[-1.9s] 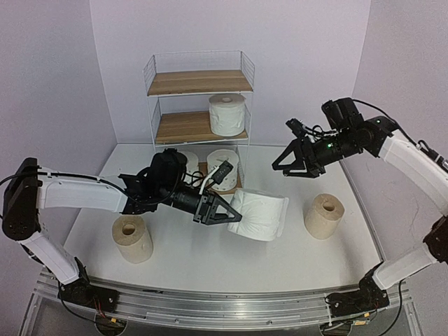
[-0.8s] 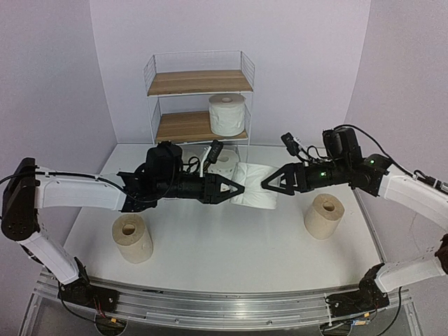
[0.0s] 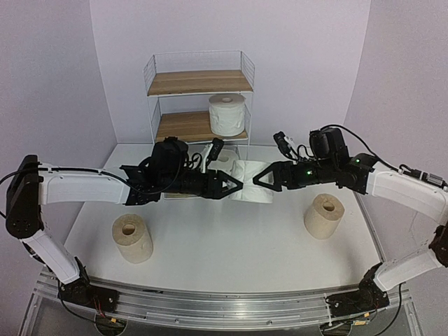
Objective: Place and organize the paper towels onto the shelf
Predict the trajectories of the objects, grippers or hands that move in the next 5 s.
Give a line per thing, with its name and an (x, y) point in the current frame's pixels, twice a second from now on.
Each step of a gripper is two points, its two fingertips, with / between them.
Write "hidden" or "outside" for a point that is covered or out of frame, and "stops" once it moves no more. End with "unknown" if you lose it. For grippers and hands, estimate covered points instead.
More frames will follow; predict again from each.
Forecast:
plain white paper roll: (252, 181) (253, 174) (252, 173) (246, 162) (210, 142) (173, 123) (172, 119) (175, 118) (181, 116) (181, 116) (177, 118)
robot's left gripper: (233, 185)/(241, 186) (231, 174)/(249, 178) (213, 153)/(234, 156) (165, 154)/(187, 150) (121, 180)/(147, 168) (108, 179)/(131, 164) (107, 181)/(129, 164) stops
robot's right gripper: (254, 181)/(269, 180) (256, 172)/(269, 168) (256, 171)/(268, 165) (251, 160)/(262, 152) (192, 152)/(210, 136) (171, 130)/(193, 118) (166, 123)/(188, 113) (168, 124)/(190, 117) (177, 119)/(198, 114) (176, 120)/(197, 116) (168, 125)/(190, 119)

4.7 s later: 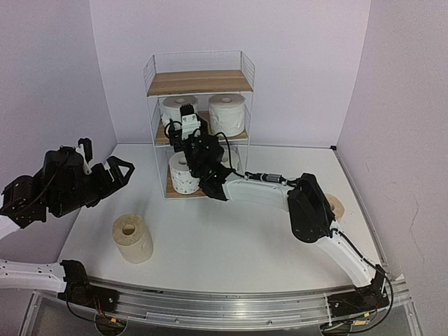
brown paper roll: (132, 239) (132, 239) (132, 239) (132, 239) (132, 239) (132, 239) (132, 239) (133, 239) (153, 223) (186, 206) (191, 208)
robot's left gripper: (109, 184)/(133, 168) (109, 184)/(132, 167) (110, 184)/(134, 169) (114, 187)/(139, 171) (120, 207)/(146, 190) (106, 231)/(129, 211) (105, 247)/(127, 229) (116, 245)/(130, 233) (136, 223)/(140, 220) (173, 209)/(178, 207) (176, 208)/(181, 206)
robot's right gripper: (173, 122)/(195, 117) (167, 126)/(190, 120) (162, 139)/(189, 129) (171, 146)/(199, 134) (200, 173)/(228, 161) (238, 204)/(262, 199) (239, 204)/(263, 200) (237, 206)/(260, 202) (224, 227)/(234, 207) (197, 217)/(206, 193) (194, 218)/(204, 194)

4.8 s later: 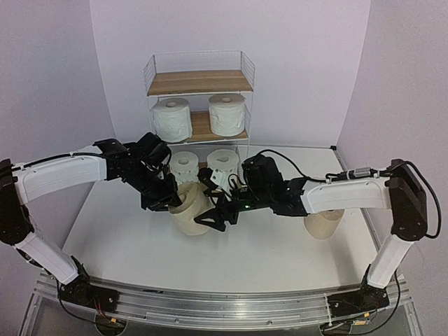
brown paper roll: (191, 208) (190, 207) (194, 204) (209, 178) (215, 100) (208, 75) (208, 72) (215, 59) (217, 56) (223, 60) (227, 61)
robot's left gripper: (176, 209)/(181, 206) (175, 207)/(180, 205) (174, 204)/(186, 198) (159, 181)/(186, 166) (137, 173)/(164, 157) (138, 188)/(165, 174) (139, 195)/(166, 181) (139, 197)/(165, 183) (138, 198)/(163, 184) stops
robot's right gripper: (196, 220)/(205, 195) (192, 211)/(201, 195) (199, 203)/(200, 200) (217, 179)/(219, 176) (227, 91)/(231, 89) (214, 72)/(218, 71) (214, 69)/(218, 68) (227, 60)/(231, 60) (218, 56)/(222, 55) (224, 59)/(235, 57) (222, 67)/(246, 65)

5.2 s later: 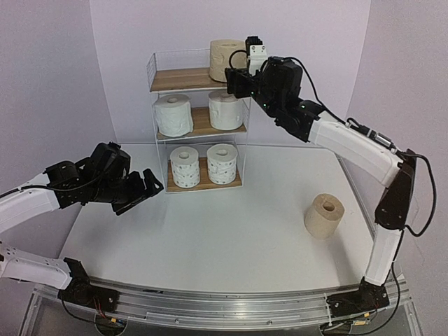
brown paper roll: (324, 216) (324, 216) (324, 216) (324, 216) (292, 212) (271, 221) (269, 225) (268, 218) (241, 176) (198, 79) (185, 46)
robot's left gripper: (136, 202)/(162, 187) (143, 200)/(168, 188) (154, 201)/(179, 191) (162, 204)/(187, 197) (216, 207)/(235, 222) (246, 207)/(261, 230) (253, 211)/(268, 234) (254, 211)/(261, 219) (228, 193)/(238, 198) (187, 90)/(200, 91) (180, 54)/(193, 54)
robot's right gripper: (227, 71)/(253, 69) (256, 124)/(285, 120) (330, 186)/(352, 195) (330, 210)/(342, 216) (303, 206)/(309, 210) (280, 214)/(285, 217) (277, 216)/(283, 219) (275, 205)/(285, 210) (289, 173)/(313, 182) (313, 168)/(342, 176) (312, 166)/(340, 174)

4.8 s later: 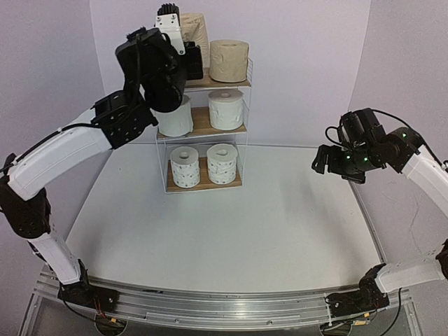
brown paper roll: (185, 43) (186, 52) (173, 58) (173, 61) (173, 63) stops
robot's left gripper: (173, 50)/(187, 48) (175, 52)/(187, 52) (165, 60)/(176, 60) (167, 66)/(178, 66) (165, 67)/(176, 67) (162, 68)/(178, 67) (158, 66)/(181, 64) (153, 61)/(185, 56) (156, 82)/(192, 78) (191, 179)/(219, 183) (187, 197)/(213, 192)
robot's right gripper: (313, 166)/(342, 173) (311, 169)/(339, 176) (311, 172)/(340, 178) (312, 172)/(341, 177) (313, 172)/(342, 176) (313, 173)/(342, 177) (312, 175)/(341, 178) (312, 175)/(341, 178) (312, 175)/(341, 178) (311, 180)/(340, 181) (310, 185)/(339, 187)

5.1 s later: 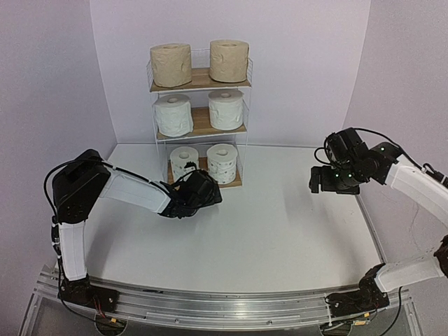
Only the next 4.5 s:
robot's left gripper: (189, 195)/(214, 189) (198, 181)/(223, 176) (199, 178)/(222, 174) (191, 173)/(215, 168) (181, 176)/(205, 169) (181, 178)/(204, 172) (204, 169)/(225, 164) (210, 167)/(229, 162) (202, 179)/(225, 175) (156, 195)/(183, 183)
robot's right gripper: (310, 185)/(339, 187) (311, 185)/(340, 187) (310, 186)/(339, 187) (309, 185)/(337, 187) (309, 186)/(337, 187) (309, 185)/(337, 187) (309, 185)/(338, 187) (311, 185)/(339, 185) (311, 185)/(340, 185) (323, 188)/(349, 196)

